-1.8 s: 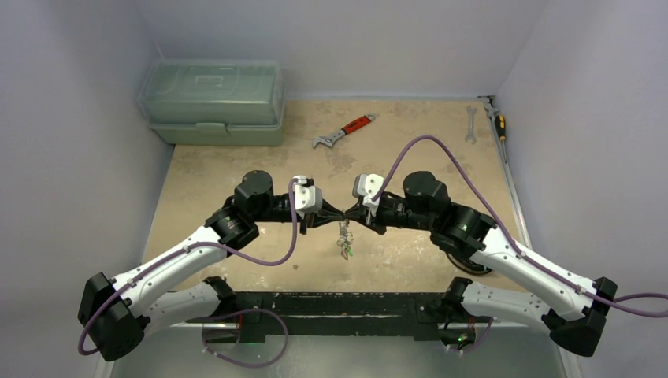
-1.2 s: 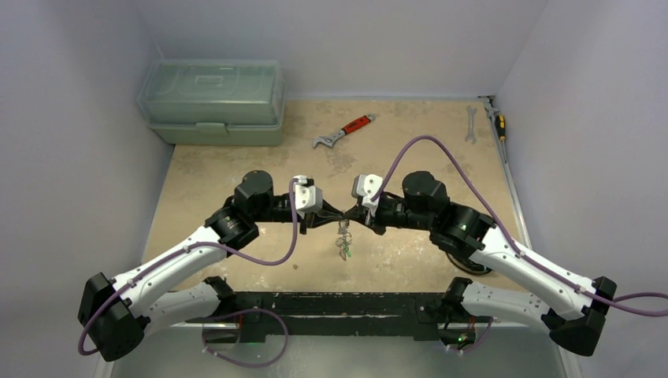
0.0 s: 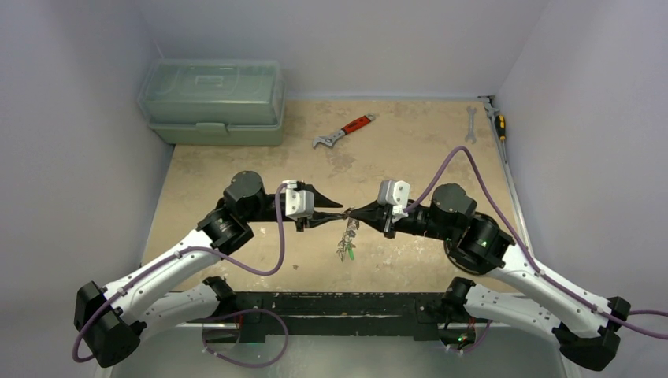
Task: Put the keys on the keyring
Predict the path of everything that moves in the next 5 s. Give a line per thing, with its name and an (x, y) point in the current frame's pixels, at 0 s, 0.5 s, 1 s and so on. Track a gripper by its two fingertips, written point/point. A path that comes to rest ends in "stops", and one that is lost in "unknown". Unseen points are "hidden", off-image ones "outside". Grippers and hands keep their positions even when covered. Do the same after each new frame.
robot's right gripper: (350, 212)/(350, 212) (348, 211)/(348, 210) (345, 206)/(345, 206) (343, 213)/(343, 213) (342, 213)/(342, 213) (341, 217)/(342, 210) (352, 209)/(359, 191) (347, 216)/(352, 199) (344, 215)/(347, 204) (344, 213)/(345, 206) (343, 209)/(343, 208)

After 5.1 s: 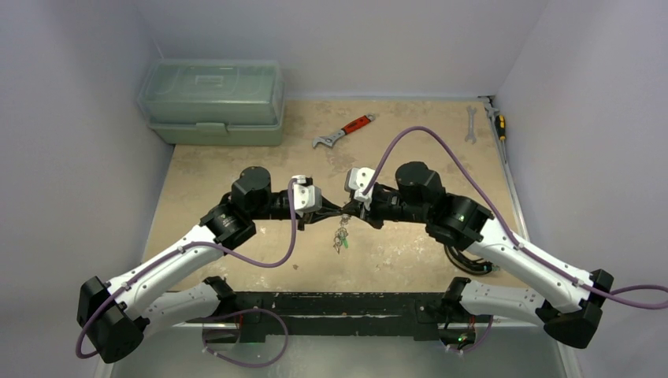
robot's left gripper: (343, 210)/(343, 212) (340, 196)/(341, 224) (338, 203)/(339, 218) (341, 205)/(341, 212) (341, 207)/(341, 209) (342, 207)/(342, 209) (342, 198)/(342, 216) (343, 204)/(343, 213) (344, 210)/(344, 212) stops
robot's right gripper: (343, 208)/(343, 208) (345, 209)/(345, 209) (347, 207)/(347, 207) (346, 209)/(346, 209) (346, 209)/(346, 209) (348, 208)/(348, 207) (346, 209)/(346, 208) (342, 209)/(342, 209) (342, 211)/(342, 211) (348, 215)/(353, 197) (351, 215)/(360, 191)

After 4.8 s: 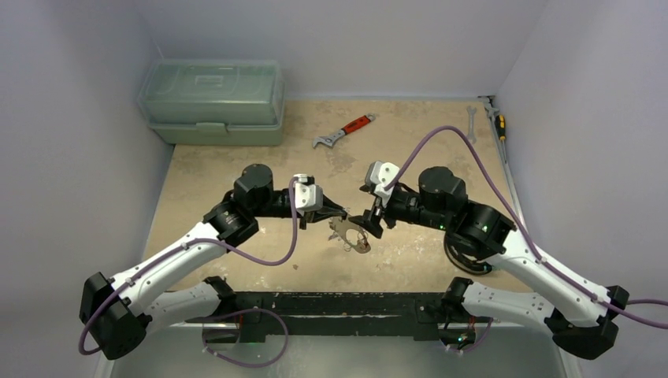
robot's left gripper: (345, 210)/(345, 212) (347, 211)/(347, 213) (348, 213)/(348, 215) (348, 212)/(348, 214) (348, 213)/(348, 215) (348, 213)/(348, 215) (347, 215)/(347, 217) (347, 216)/(347, 218) (340, 196)/(342, 221) (342, 203)/(342, 215) (344, 208)/(344, 213)
robot's right gripper: (349, 216)/(360, 188) (350, 214)/(356, 196) (347, 211)/(349, 202) (347, 210)/(348, 205) (346, 210)/(346, 208) (347, 213)/(348, 209) (346, 215)/(347, 209) (345, 215)/(345, 214) (350, 215)/(350, 214) (351, 209)/(351, 209) (350, 209)/(350, 209)

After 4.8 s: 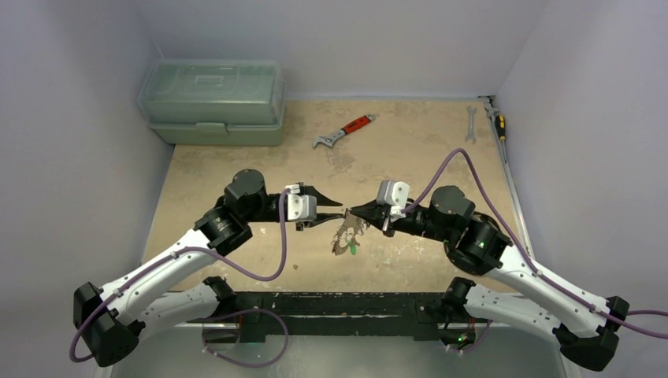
robot's right gripper: (350, 209)/(350, 209) (348, 210)/(348, 210) (350, 208)/(350, 208) (349, 209)/(349, 208) (346, 212)/(346, 211) (345, 210)/(346, 210) (344, 212)/(345, 210) (351, 209)/(358, 189) (346, 212)/(349, 199) (339, 212)/(341, 206) (337, 211)/(338, 206)

